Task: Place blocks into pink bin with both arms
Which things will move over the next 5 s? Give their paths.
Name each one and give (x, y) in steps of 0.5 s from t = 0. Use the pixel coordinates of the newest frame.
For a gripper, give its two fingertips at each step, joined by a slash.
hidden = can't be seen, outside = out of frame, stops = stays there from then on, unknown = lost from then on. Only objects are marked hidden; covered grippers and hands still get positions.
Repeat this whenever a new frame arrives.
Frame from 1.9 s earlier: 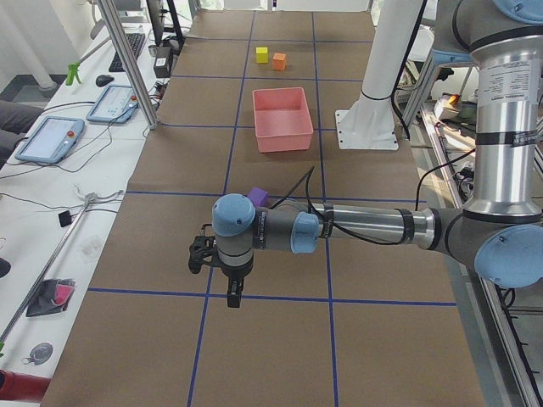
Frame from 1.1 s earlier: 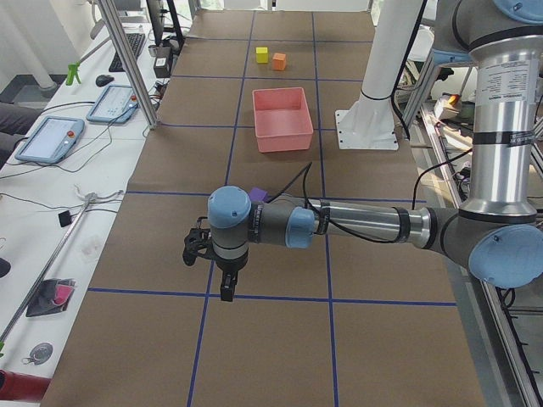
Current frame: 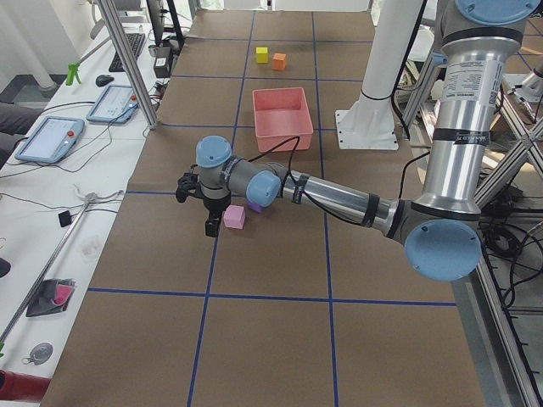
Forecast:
pink block: (234, 217) (234, 217) (234, 217) (234, 217) (234, 217) (234, 217) (231, 194) (227, 166) (224, 138) (230, 121) (240, 113)
robot's left gripper: (214, 236)/(223, 213) (221, 228)/(224, 205) (227, 221)/(229, 201) (227, 221)/(230, 201) (231, 224)/(234, 204) (233, 224)/(235, 212) (228, 220)/(229, 207) (223, 184)/(222, 172) (223, 143)/(221, 132) (232, 123)/(228, 113) (240, 117)/(236, 107)
robot's right gripper: (270, 5)/outside (270, 6)/(269, 1) (269, 7)/(269, 1) (269, 7)/(269, 1) (269, 7)/(269, 1) (269, 7)/(269, 1) (265, 7)/(265, 3) (261, 30)/(262, 24) (267, 53)/(268, 45) (276, 54)/(277, 46) (278, 58)/(279, 49)

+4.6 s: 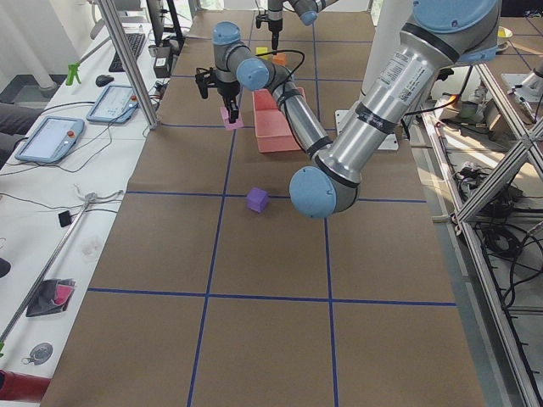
pink block: (232, 118) (242, 112) (253, 105) (263, 102) (270, 108) (277, 113) (283, 117) hidden hidden hidden (283, 117)
orange block: (279, 61) hidden hidden hidden hidden hidden hidden hidden (268, 62) (274, 74) (278, 82)
robot's left gripper: (233, 122)/(230, 112) (244, 114)/(240, 104) (255, 110)/(250, 101) (272, 104)/(268, 95) (282, 107)/(274, 94) (282, 106)/(274, 92) (279, 120)/(277, 105) (274, 149)/(276, 133) (260, 162)/(267, 147) (249, 175)/(260, 160) (242, 188)/(251, 173)
robot's right gripper: (277, 55)/(278, 46) (279, 59)/(280, 50) (278, 62)/(280, 52) (278, 63)/(279, 54) (279, 63)/(279, 56) (276, 57)/(277, 52) (266, 46)/(268, 43) (261, 48)/(263, 45) (269, 62)/(270, 58) (275, 76)/(276, 71) (277, 81)/(277, 75)

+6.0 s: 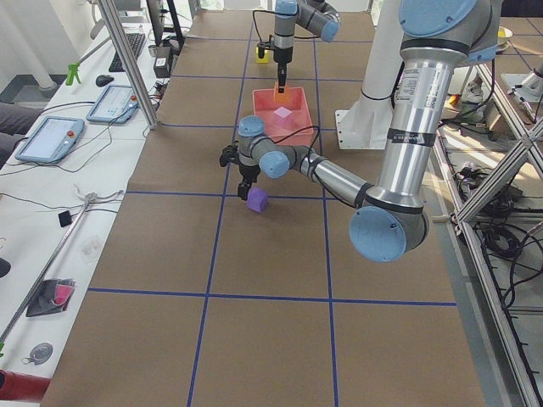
purple block: (257, 199) (257, 199) (257, 199) (257, 199) (258, 199) (258, 199) (260, 196) (257, 177) (257, 154) (263, 125) (269, 97)
orange block: (282, 93) (283, 96) (283, 97) (283, 97) hidden hidden hidden hidden hidden hidden (267, 135)
robot's left gripper: (244, 199)/(253, 183) (245, 202)/(254, 185) (247, 202)/(254, 186) (248, 202)/(255, 185) (249, 203)/(256, 187) (253, 203)/(260, 187) (257, 200)/(261, 190) (255, 190)/(259, 178) (246, 146)/(251, 136) (251, 114)/(254, 104) (276, 98)/(276, 89)
robot's right gripper: (281, 93)/(281, 87) (283, 97)/(282, 90) (283, 97)/(282, 91) (283, 97)/(283, 91) (283, 96)/(283, 86) (279, 93)/(279, 83) (267, 82)/(269, 72) (254, 54)/(253, 44) (251, 41)/(248, 31) (250, 38)/(246, 28) (253, 42)/(250, 33)

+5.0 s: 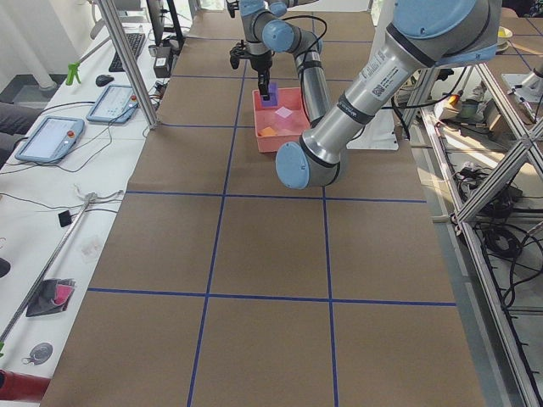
purple block: (269, 95) (283, 94) (285, 96) (286, 97) (286, 98) (287, 99) (287, 100) (288, 101) (287, 111) (285, 122) (283, 133)
yellow block: hidden (261, 55) (261, 55) (261, 55) (261, 55) (261, 55) (261, 55) (261, 55) (258, 51) (255, 46) (252, 41)
robot's left gripper: (277, 98)/(277, 89) (282, 99)/(282, 91) (286, 100)/(285, 91) (284, 101)/(284, 93) (284, 103)/(283, 94) (284, 104)/(284, 96) (286, 105)/(285, 96) (287, 106)/(286, 98) (287, 107)/(286, 98) (285, 107)/(285, 93) (281, 114)/(283, 100)
robot's right gripper: (254, 43)/(250, 33) (255, 46)/(253, 37) (260, 54)/(258, 45) (261, 56)/(260, 47) (262, 56)/(260, 47) (262, 53)/(261, 45) (264, 54)/(262, 45) (264, 55)/(263, 46) (264, 56)/(262, 48) (263, 54)/(262, 49) (255, 42)/(254, 38)

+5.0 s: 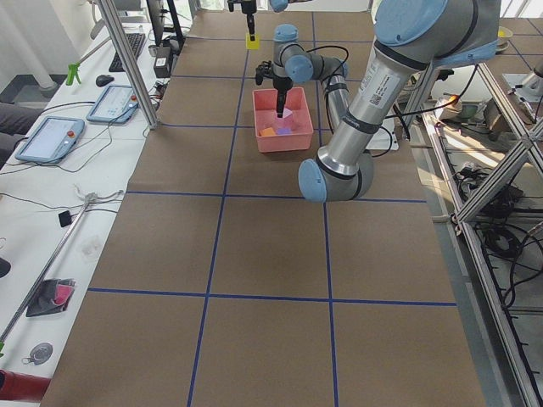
yellow block: (252, 41) hidden hidden hidden hidden hidden hidden hidden (278, 103) stops
robot's left gripper: (280, 115)/(283, 101) (267, 148)/(275, 134) (260, 158)/(269, 143) (259, 160)/(268, 144) (258, 160)/(267, 144) (251, 165)/(260, 149) (233, 199)/(248, 182) (225, 249)/(240, 226) (232, 280)/(245, 252) (248, 295)/(258, 266) (254, 311)/(262, 281)
robot's right gripper: (254, 42)/(254, 37) (258, 48)/(257, 44) (272, 76)/(272, 71) (279, 83)/(280, 79) (281, 82)/(282, 74) (279, 75)/(280, 67) (267, 46)/(265, 36) (263, 19)/(259, 10) (261, 9)/(258, 1) (270, 14)/(268, 6) (272, 13)/(272, 6)

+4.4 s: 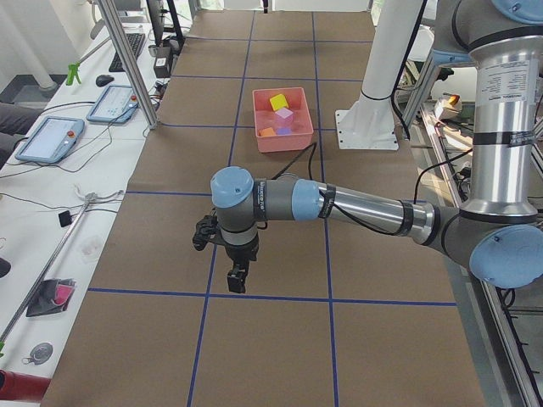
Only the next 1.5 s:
robot's left gripper: (242, 290)/(253, 262) (255, 307)/(264, 277) (251, 315)/(258, 284) (249, 303)/(256, 272)

